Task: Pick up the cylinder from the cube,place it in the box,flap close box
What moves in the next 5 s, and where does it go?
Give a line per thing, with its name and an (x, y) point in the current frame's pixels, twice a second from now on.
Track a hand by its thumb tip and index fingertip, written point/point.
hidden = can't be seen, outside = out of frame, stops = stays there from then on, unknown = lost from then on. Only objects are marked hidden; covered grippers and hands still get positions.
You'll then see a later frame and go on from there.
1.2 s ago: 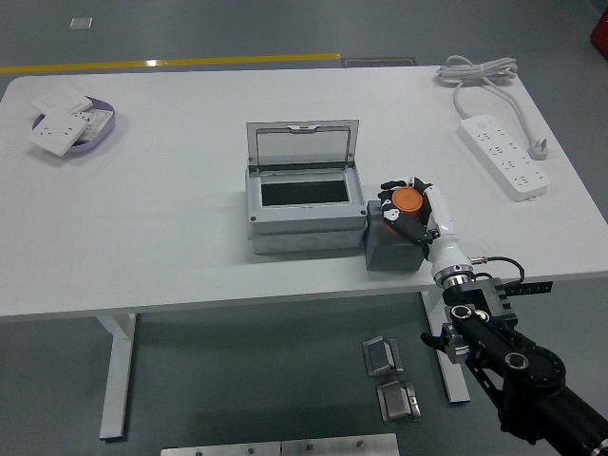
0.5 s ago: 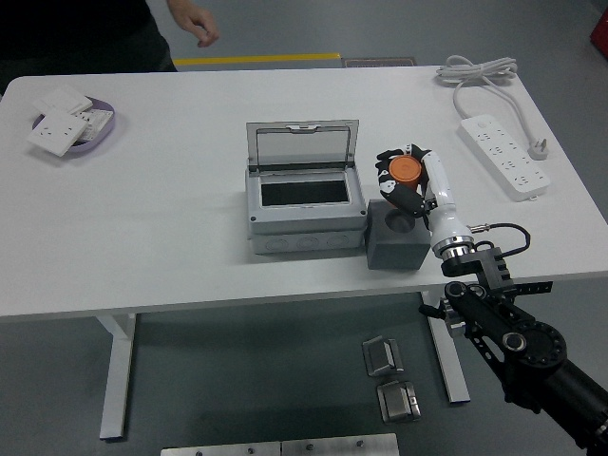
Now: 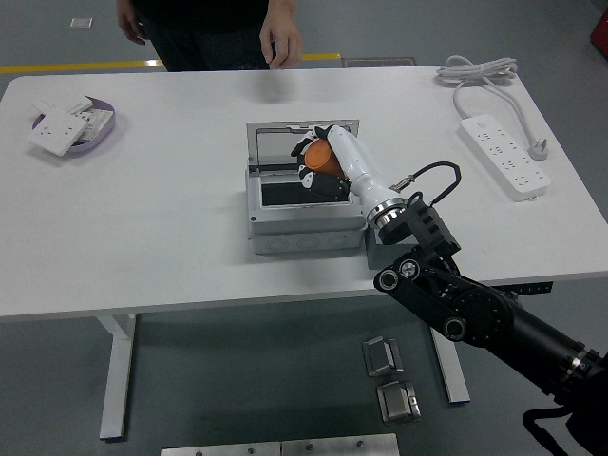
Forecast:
orange cylinder: (326, 161) (312, 173) (312, 177) (309, 188) stops
transparent hinged box lid: (303, 143) (303, 143) (303, 143) (303, 143) (303, 143) (303, 143) (302, 150) (304, 178) (305, 186) stops
white and black robot hand: (302, 172)/(298, 158) (291, 188)/(281, 172) (291, 192)/(281, 173) (282, 196)/(274, 168) (284, 139)/(283, 111) (297, 122)/(299, 97) (301, 146)/(300, 121) (297, 183)/(290, 155) (313, 180)/(311, 152) (400, 147)/(402, 132) (492, 114)/(497, 111)
human hand on the left: (145, 36)/(143, 44) (181, 22)/(177, 29) (214, 17)/(211, 22) (215, 17)/(213, 22) (210, 16)/(208, 22) (208, 16)/(206, 22) (209, 15)/(207, 22) (211, 14)/(209, 20) outside outside outside
human hand on the right: (269, 61)/(272, 66) (280, 105)/(285, 119) (288, 134)/(292, 154) (286, 132)/(292, 155) (284, 131)/(292, 156) (283, 131)/(292, 157) (284, 133)/(291, 156) (285, 137)/(291, 154) (275, 124)/(282, 133) outside outside

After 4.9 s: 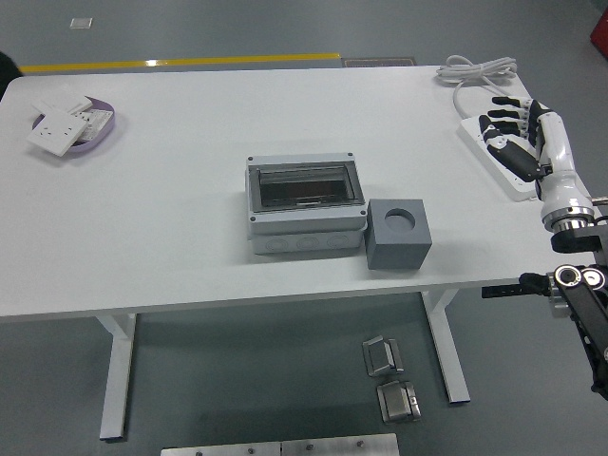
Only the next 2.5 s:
white and black robot hand: (483, 118)/(488, 114) (531, 100)/(530, 98) (512, 106)/(515, 99) (508, 113)/(516, 104) (502, 121)/(512, 111) (503, 118)/(513, 111)

